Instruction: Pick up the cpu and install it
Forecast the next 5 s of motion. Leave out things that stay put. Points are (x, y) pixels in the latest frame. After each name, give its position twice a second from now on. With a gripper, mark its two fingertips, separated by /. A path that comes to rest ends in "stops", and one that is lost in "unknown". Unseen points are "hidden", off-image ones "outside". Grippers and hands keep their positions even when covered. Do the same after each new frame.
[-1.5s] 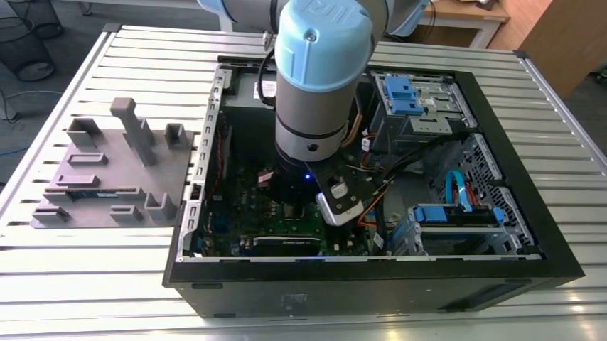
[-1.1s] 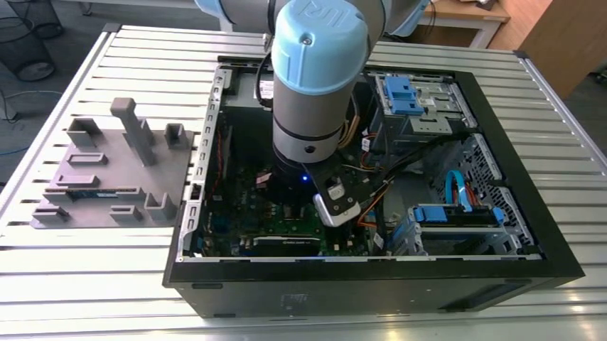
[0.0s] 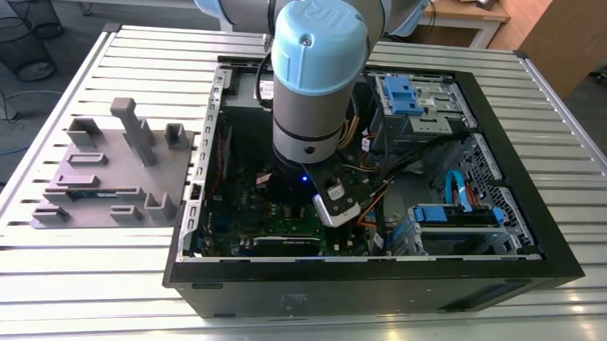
gripper: (300, 220)/(300, 220) (300, 218)/(300, 218) (301, 215)/(300, 215) (301, 212)/(300, 212) (301, 211)/(300, 211) stops

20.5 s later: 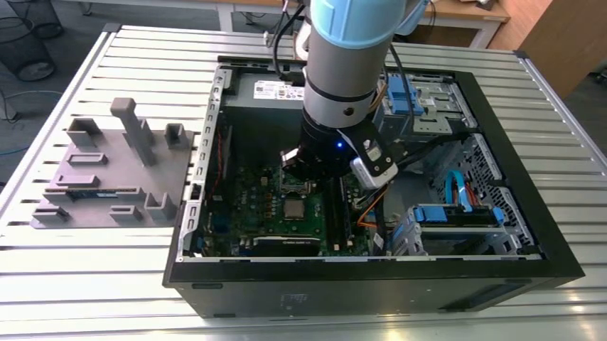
gripper: (322, 195)/(321, 195) (322, 194)/(322, 194) (322, 191)/(322, 191) (323, 189)/(322, 189) (325, 188)/(325, 188) (326, 187)/(326, 187) (326, 187)/(326, 187) (326, 187)/(326, 187) (327, 186)/(326, 186) (328, 185)/(328, 185) (328, 181)/(328, 181)

